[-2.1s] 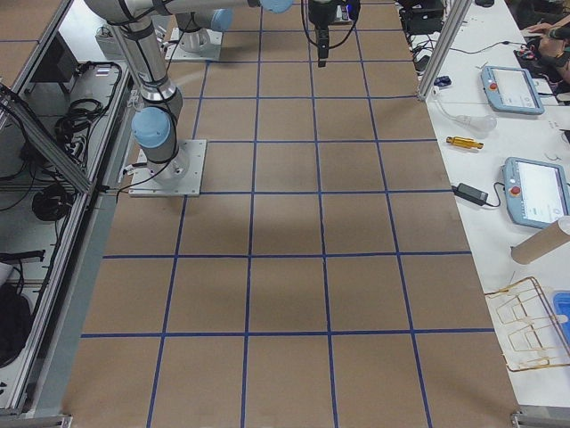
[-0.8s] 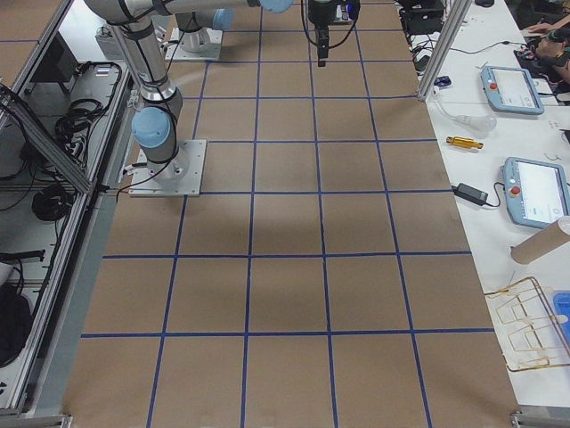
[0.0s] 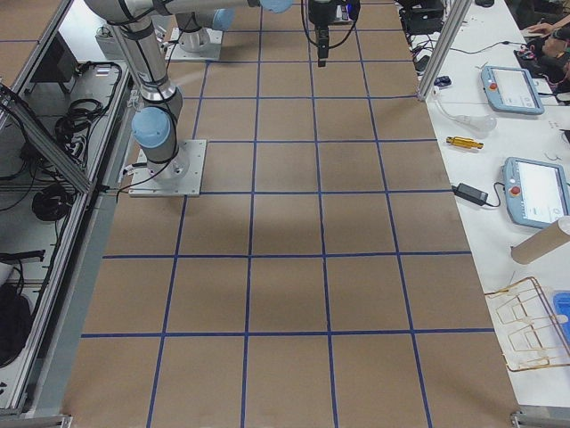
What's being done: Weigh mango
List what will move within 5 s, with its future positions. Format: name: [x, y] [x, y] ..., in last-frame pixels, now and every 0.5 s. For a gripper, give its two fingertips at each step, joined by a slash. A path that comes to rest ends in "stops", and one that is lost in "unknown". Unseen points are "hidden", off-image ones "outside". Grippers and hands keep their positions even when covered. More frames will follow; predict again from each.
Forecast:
robot's left gripper: outside outside outside outside [330, 1]/[318, 1] [334, 7]/[322, 7] [334, 10]/[322, 10] [335, 8]/[322, 9] outside outside outside

